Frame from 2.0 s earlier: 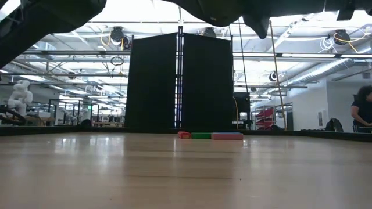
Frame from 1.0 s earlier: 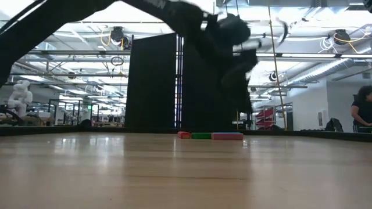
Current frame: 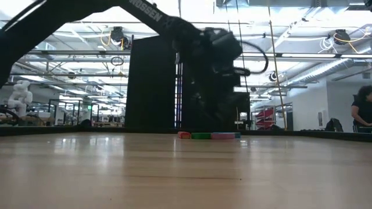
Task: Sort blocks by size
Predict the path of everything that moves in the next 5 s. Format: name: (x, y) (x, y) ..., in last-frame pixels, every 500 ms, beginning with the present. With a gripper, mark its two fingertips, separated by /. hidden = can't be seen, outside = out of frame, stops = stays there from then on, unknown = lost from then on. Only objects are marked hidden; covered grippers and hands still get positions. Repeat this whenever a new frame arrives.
pink block: (223, 136) (224, 136) (253, 103) (320, 23) hidden hidden hidden hidden hidden hidden hidden
robot's left gripper: (222, 118)/(232, 120) (215, 132)/(225, 135) (223, 124)/(228, 124) (314, 3)/outside outside outside outside outside outside outside (301, 34)/(321, 26)

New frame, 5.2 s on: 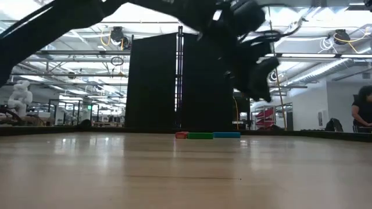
blue block: (227, 135) (227, 135) (235, 136) (262, 139) (276, 142) (278, 140) hidden hidden hidden hidden hidden
robot's left gripper: (260, 87)/(271, 87) (232, 109)/(240, 109) (221, 125)/(228, 128) (259, 124)/(264, 120) (280, 93)/(280, 94) (278, 118)/(275, 119) (272, 147)/(268, 150) (279, 138)/(280, 138) outside outside outside

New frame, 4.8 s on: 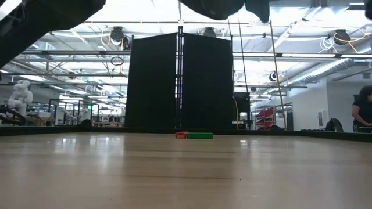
green block: (201, 136) (201, 136) (201, 136) (201, 136) (201, 136) (201, 136) (201, 136) (207, 131) (217, 122) hidden hidden
robot's left gripper: outside outside outside outside (286, 7)/outside (217, 101)/(220, 99) (199, 125)/(202, 127) (188, 139)/(191, 140) (267, 42)/(272, 34) outside outside

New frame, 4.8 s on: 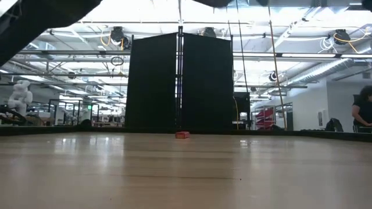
red block: (183, 135) (183, 135) (183, 135) (183, 135) (183, 135) (183, 135) (183, 135) (188, 133) (193, 134) hidden hidden
robot's left gripper: outside outside outside outside (210, 71)/(222, 75) (182, 87)/(196, 88) (179, 108)/(194, 102) (184, 124)/(201, 123) (180, 142)/(188, 141) (238, 98)/(245, 94) outside

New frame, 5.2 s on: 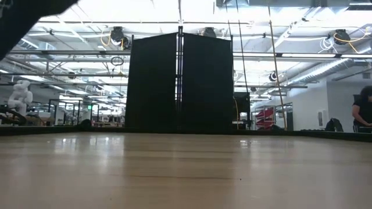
robot's left gripper: outside outside outside outside outside outside outside outside outside (79, 22)/(74, 7) (83, 28)/(80, 15)
robot's right gripper: outside outside outside (360, 2)/(351, 21) outside outside outside outside outside (319, 41)/(311, 58) (334, 22)/(309, 41)

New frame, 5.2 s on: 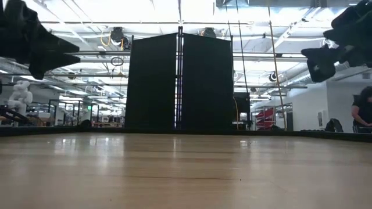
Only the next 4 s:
robot's right gripper: (323, 35)/(302, 52) (312, 39)/(295, 53) stops

